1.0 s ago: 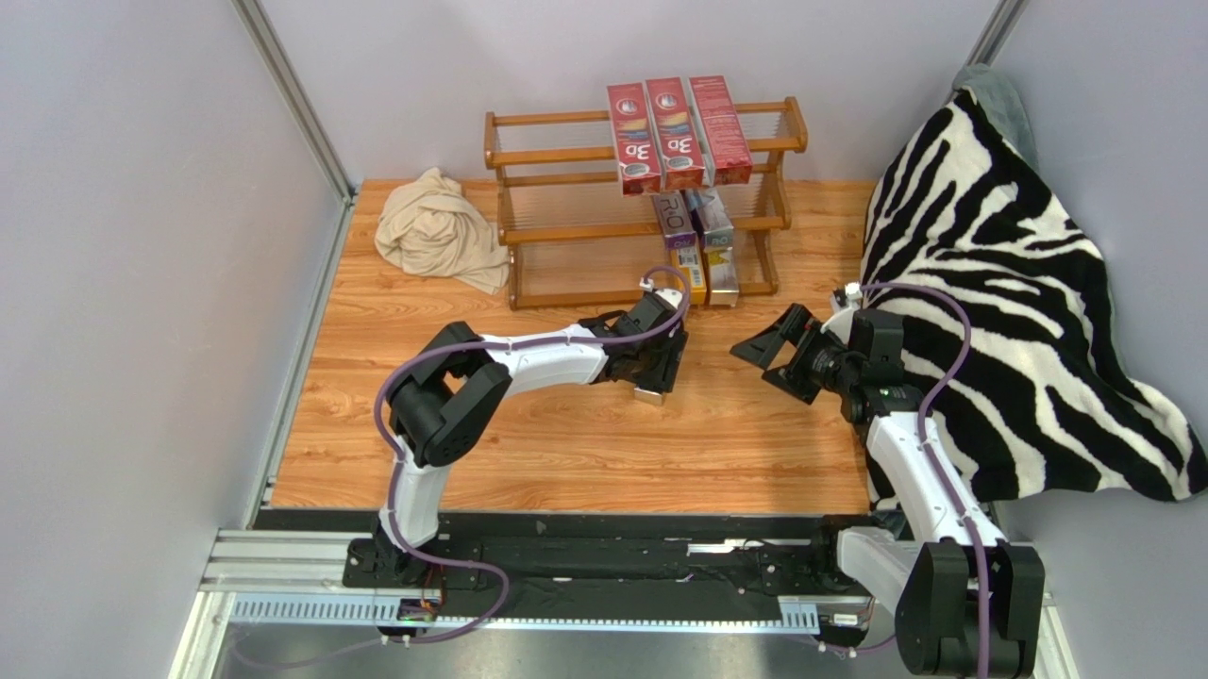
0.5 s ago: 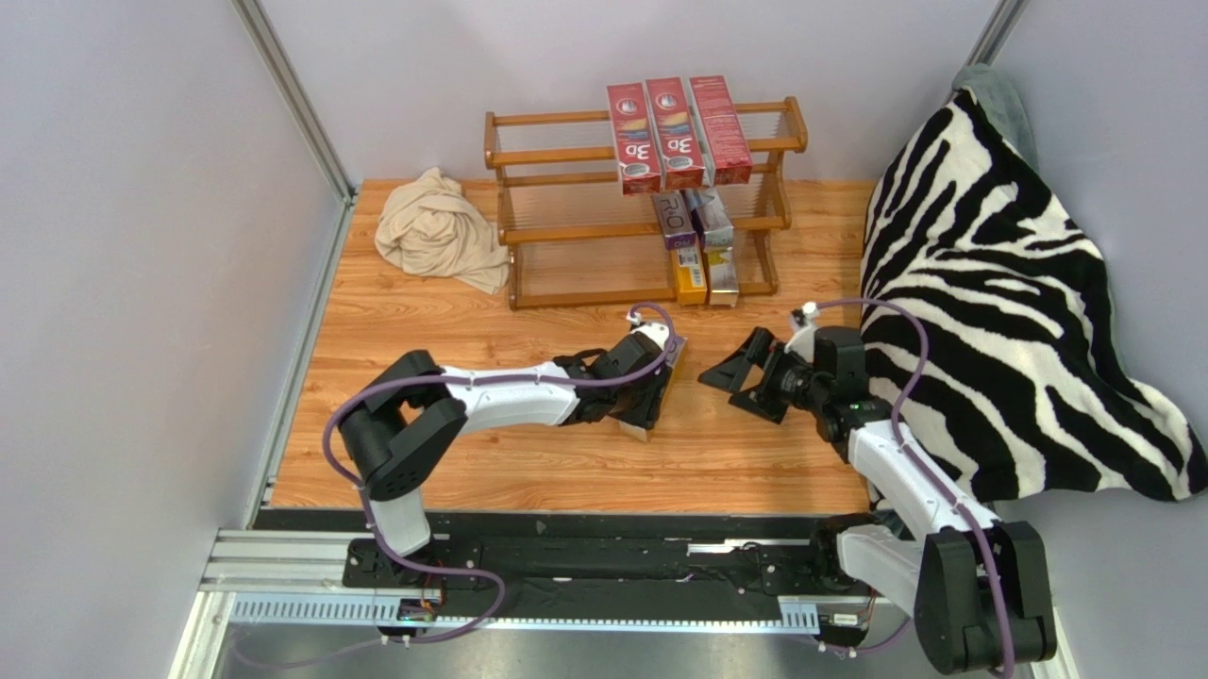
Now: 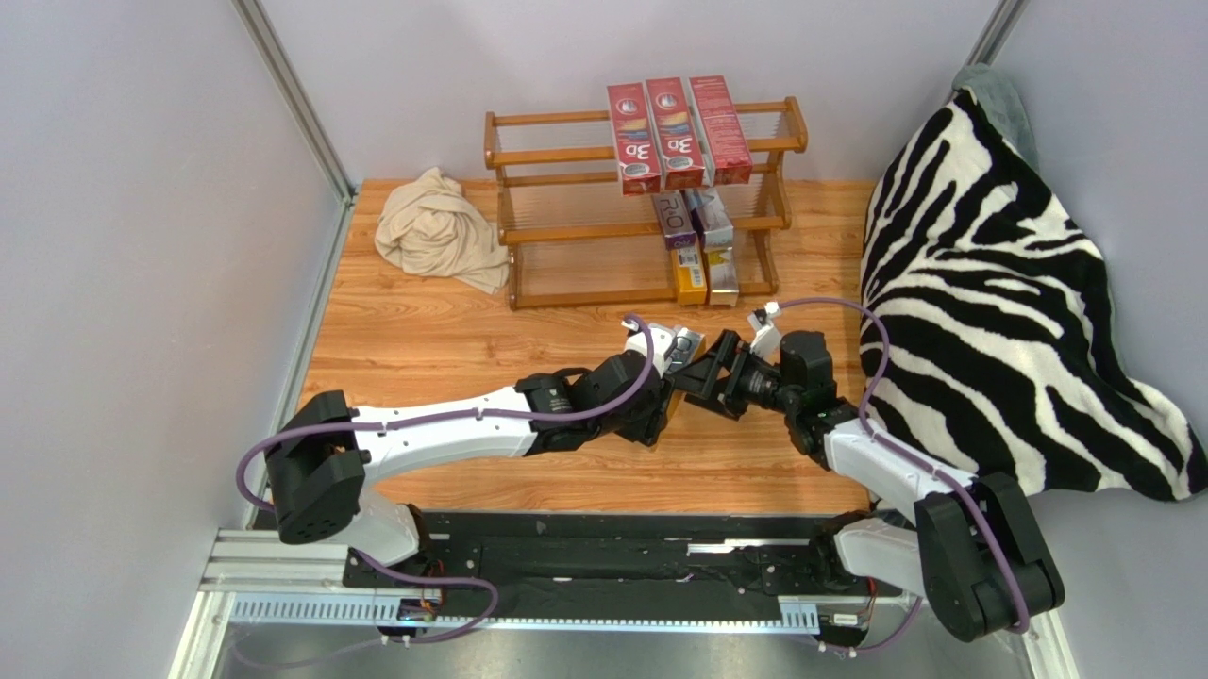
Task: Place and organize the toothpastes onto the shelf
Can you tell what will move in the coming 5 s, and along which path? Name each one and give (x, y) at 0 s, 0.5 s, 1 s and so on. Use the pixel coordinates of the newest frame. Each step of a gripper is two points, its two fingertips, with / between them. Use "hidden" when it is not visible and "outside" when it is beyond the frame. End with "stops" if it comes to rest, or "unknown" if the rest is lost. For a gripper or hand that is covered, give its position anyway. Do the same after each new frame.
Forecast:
silver and yellow toothpaste box: (666, 385) (666, 385) (666, 386) (662, 390) (656, 398) (652, 412) (650, 423) (645, 429) (637, 418) (622, 376) (609, 350)
robot's left gripper: (643, 411)/(665, 422) (642, 410)/(670, 424) (630, 404)/(670, 427) (600, 386)/(627, 401) (634, 386)/(649, 397) (647, 386)/(654, 395) (631, 367)/(636, 378) (641, 373)/(644, 380) (639, 370)/(643, 375) (596, 306)/(600, 315) (585, 290)/(589, 298)
robot's right gripper: (665, 378)/(685, 394) (668, 377)/(676, 385) (672, 375)/(680, 381) (667, 380)/(673, 382) (660, 394)/(661, 390) (654, 397)/(655, 391) (651, 416)/(652, 409) (643, 421)/(644, 415) (640, 413)/(648, 401) (670, 400)/(682, 377) (637, 429)/(640, 407)

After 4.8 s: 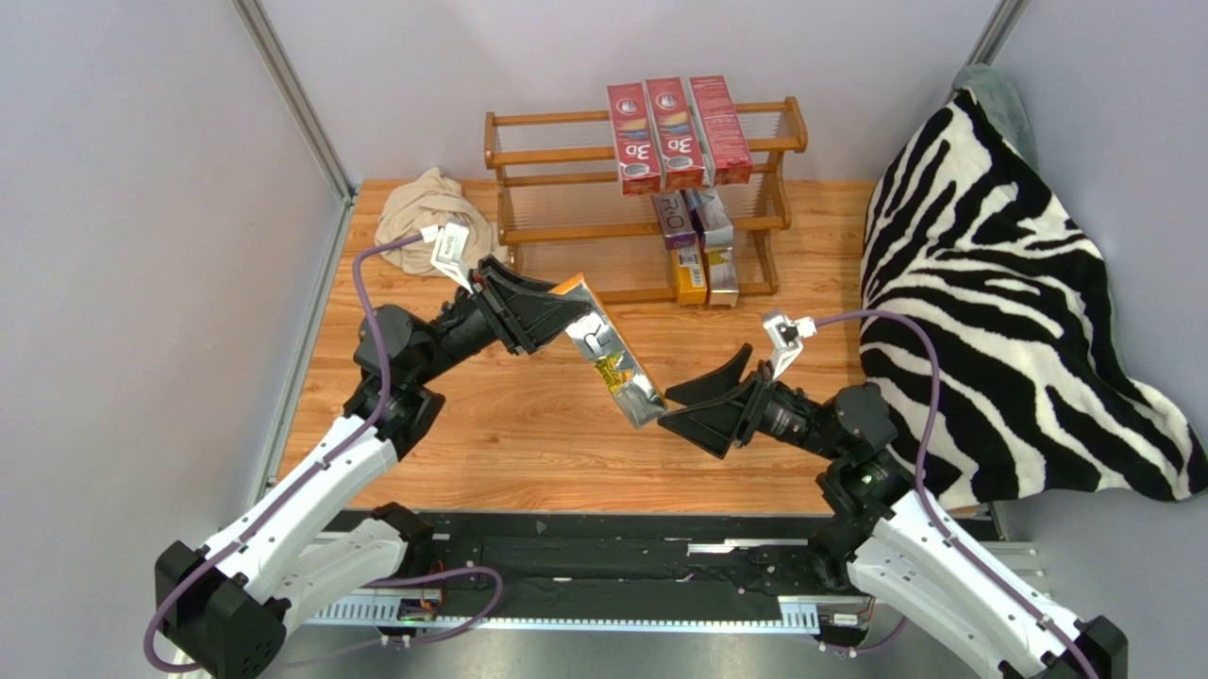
silver and yellow toothpaste box: (610, 351) (608, 349) (608, 352) (615, 358) (626, 351) (621, 304) (634, 285) (640, 275) stops
robot's left gripper: (586, 291)/(590, 299) (584, 290)/(589, 298) (582, 287)/(590, 301) (533, 329)/(562, 335) (480, 360)/(517, 363) (472, 377)/(509, 380) (467, 386)/(502, 390) (468, 392)/(503, 397) (478, 396)/(511, 401) (484, 398)/(516, 405) (489, 397)/(520, 405)
robot's right gripper: (659, 417)/(664, 393) (627, 419)/(631, 404) (630, 409)/(632, 402) (638, 399)/(647, 399) (638, 395)/(649, 401) (632, 335)/(640, 345) (635, 319)/(641, 332) (634, 303)/(638, 317) (636, 283)/(639, 297) (633, 273)/(641, 302) (639, 278)/(652, 314)

